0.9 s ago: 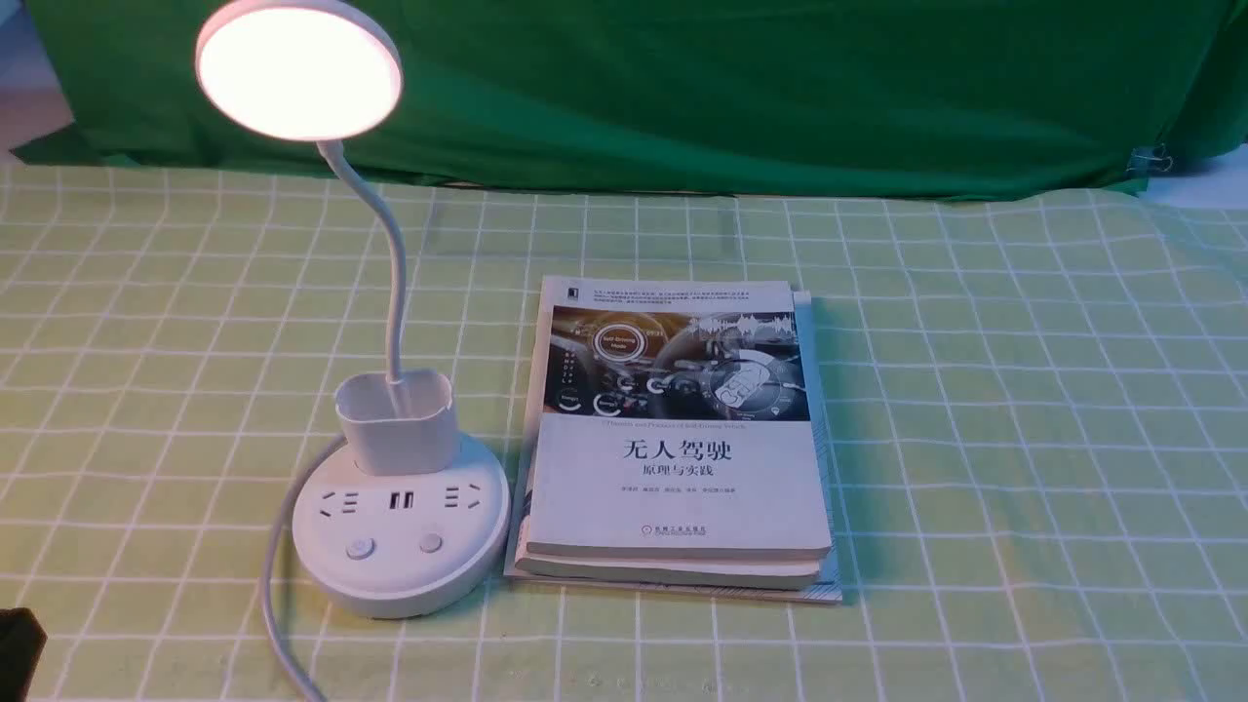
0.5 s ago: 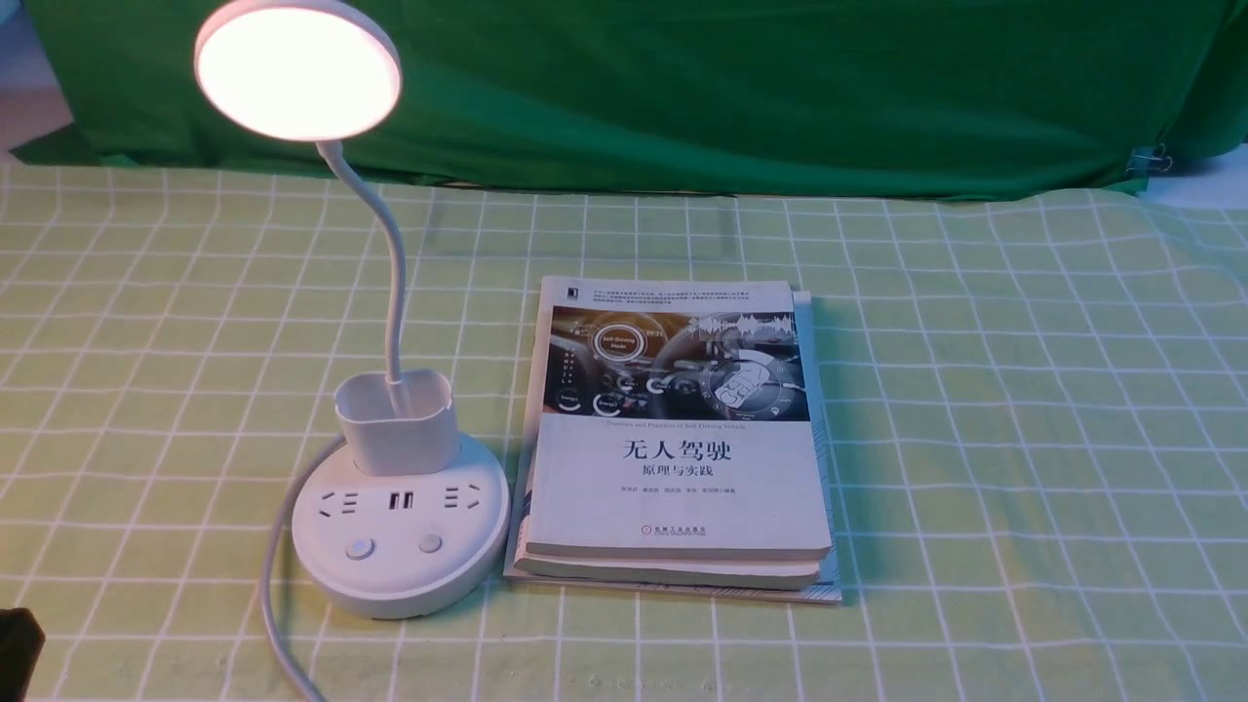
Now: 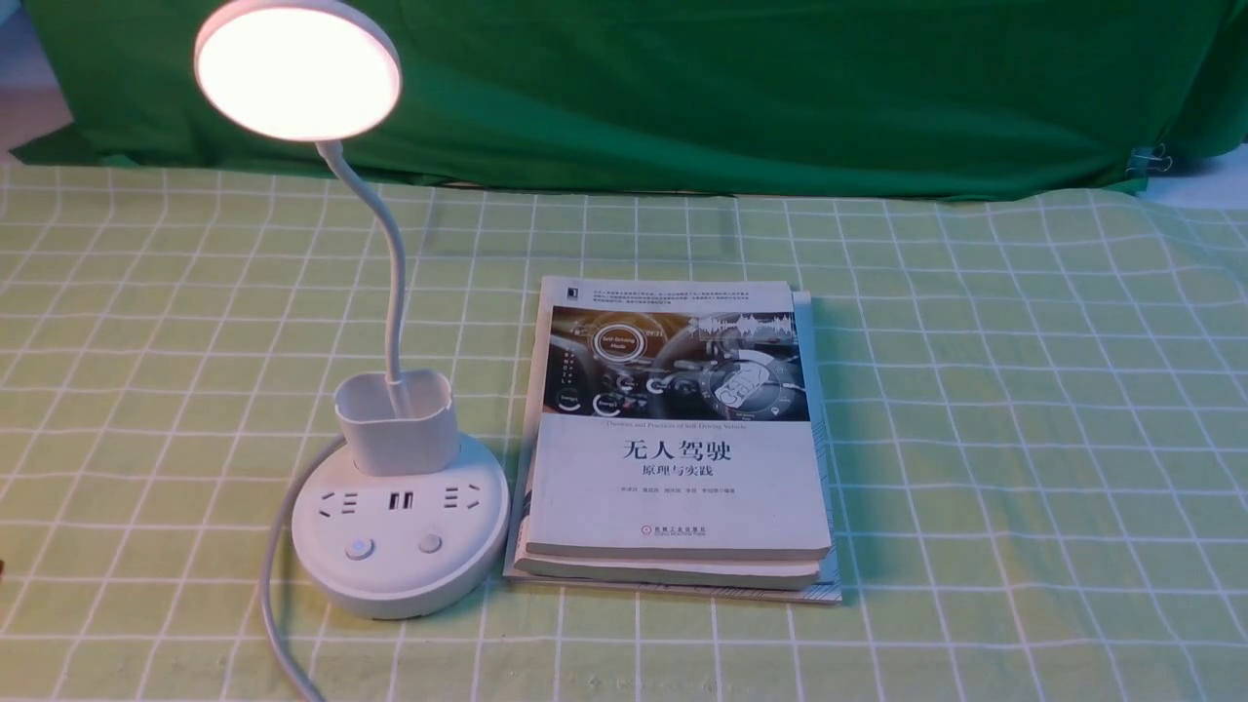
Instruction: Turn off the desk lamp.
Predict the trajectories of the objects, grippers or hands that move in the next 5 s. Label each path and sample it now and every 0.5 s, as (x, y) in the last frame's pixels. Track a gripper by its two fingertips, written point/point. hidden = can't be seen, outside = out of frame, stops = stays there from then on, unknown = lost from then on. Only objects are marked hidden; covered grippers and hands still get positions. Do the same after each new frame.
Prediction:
robot's left gripper: outside outside (228, 570)/(228, 570) (418, 526)/(418, 526) (428, 534)/(428, 534) (430, 547)/(430, 547) (429, 557)/(430, 557) (436, 544)/(436, 544) (439, 533)/(439, 533) (439, 540)/(439, 540) (440, 560)/(441, 560)

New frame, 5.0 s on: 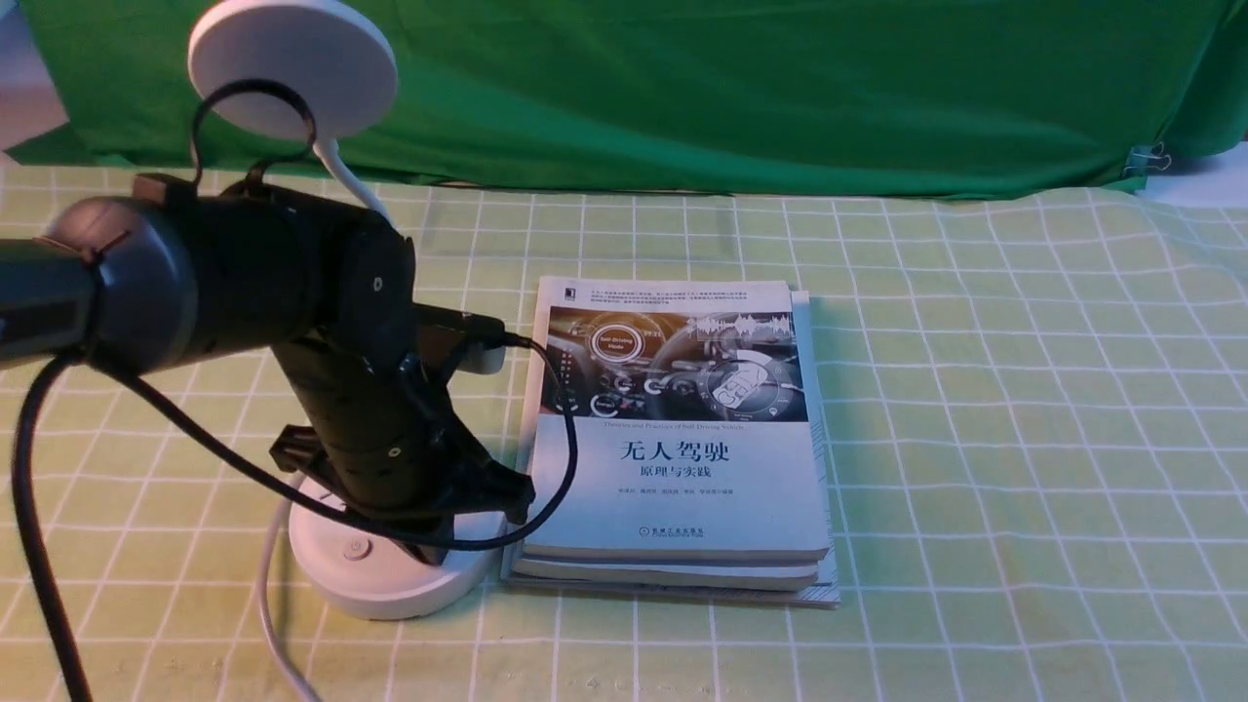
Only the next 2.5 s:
robot's left gripper: (440, 560)/(441, 560) (402, 535)/(402, 535) (275, 525)/(275, 525) (227, 551)/(227, 551) outside outside

